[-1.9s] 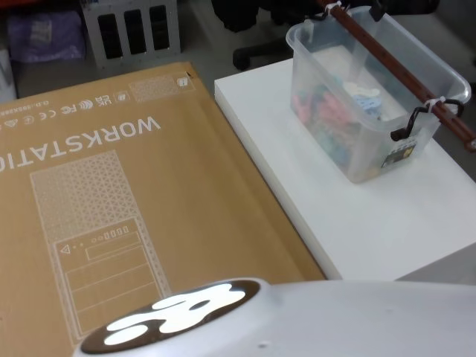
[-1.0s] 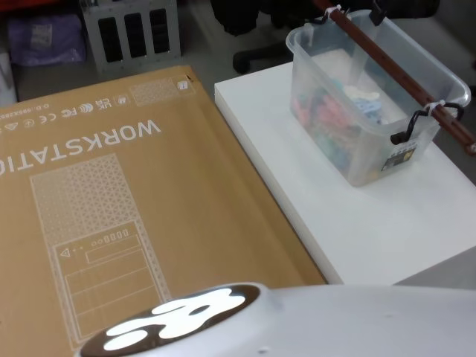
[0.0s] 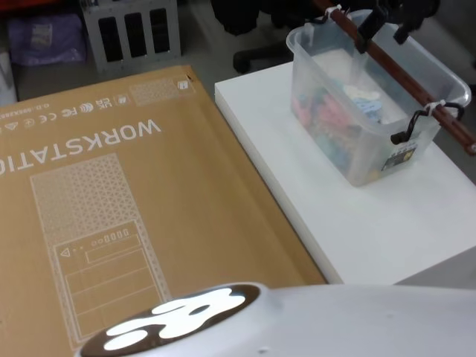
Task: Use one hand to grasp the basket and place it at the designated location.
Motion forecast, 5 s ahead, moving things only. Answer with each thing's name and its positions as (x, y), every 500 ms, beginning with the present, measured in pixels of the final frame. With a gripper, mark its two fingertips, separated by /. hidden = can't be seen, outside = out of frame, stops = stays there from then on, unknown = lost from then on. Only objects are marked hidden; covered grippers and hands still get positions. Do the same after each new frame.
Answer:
clear plastic basket with brown handle: (374, 95) (374, 95) (374, 95) (379, 92) (380, 83) (376, 74) (371, 63) (355, 55) (333, 63) (307, 80) (286, 104)
robot's right gripper: (390, 66)/(363, 30) (391, 86)/(364, 53) (390, 91)/(365, 62) (385, 82)/(373, 68) (388, 76)/(381, 68) (385, 63)/(379, 55) (379, 42)/(372, 33) (363, 30)/(354, 20) (344, 30)/(332, 21) (317, 43)/(304, 35) (295, 81)/(280, 75)

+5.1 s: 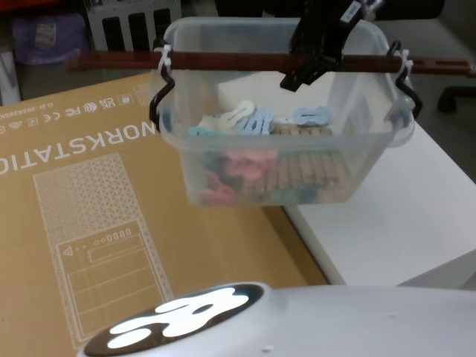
clear plastic basket with brown handle: (283, 110) (243, 159) (208, 219) (193, 241) (178, 262) (173, 273) stops
robot's right gripper: (290, 88)/(276, 83) (254, 137)/(239, 136) (222, 202)/(208, 204) (191, 231)/(176, 233) (181, 245)/(166, 247) (188, 258)/(174, 261) (200, 258)/(175, 261) (212, 242)/(159, 245) (229, 202)/(169, 198) (241, 190)/(182, 183) (224, 210)/(164, 209)

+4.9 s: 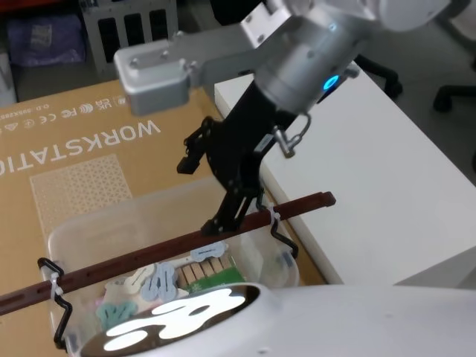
clear plastic basket with brown handle: (173, 275) (173, 275) (173, 275) (173, 275) (173, 275) (171, 268) (167, 247) (178, 220) (209, 168) (239, 116) (273, 88)
robot's right gripper: (228, 205)/(168, 202) (212, 226)/(152, 229) (198, 249)/(138, 255) (197, 257)/(139, 265) (189, 256)/(158, 260) (180, 254)/(175, 255) (181, 238)/(179, 238) (188, 205)/(186, 204) (216, 155)/(214, 155) (246, 98)/(244, 97) (290, 58)/(288, 56)

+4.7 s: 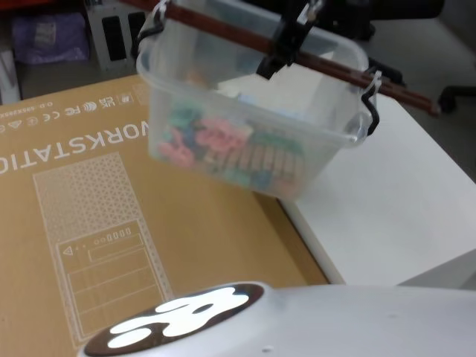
clear plastic basket with brown handle: (251, 95) (287, 83) (324, 71) (357, 67) (384, 75) (381, 84) (378, 92) (376, 97) stops
robot's right gripper: (263, 76)/(261, 75) (299, 54)/(298, 52) (331, 39)/(329, 38) (358, 39)/(357, 38) (381, 60)/(380, 59) (373, 77)/(372, 76) (370, 83)/(370, 82) (372, 90)/(371, 89) (377, 94)/(367, 78) (388, 71)/(368, 36) (397, 54)/(376, 11)

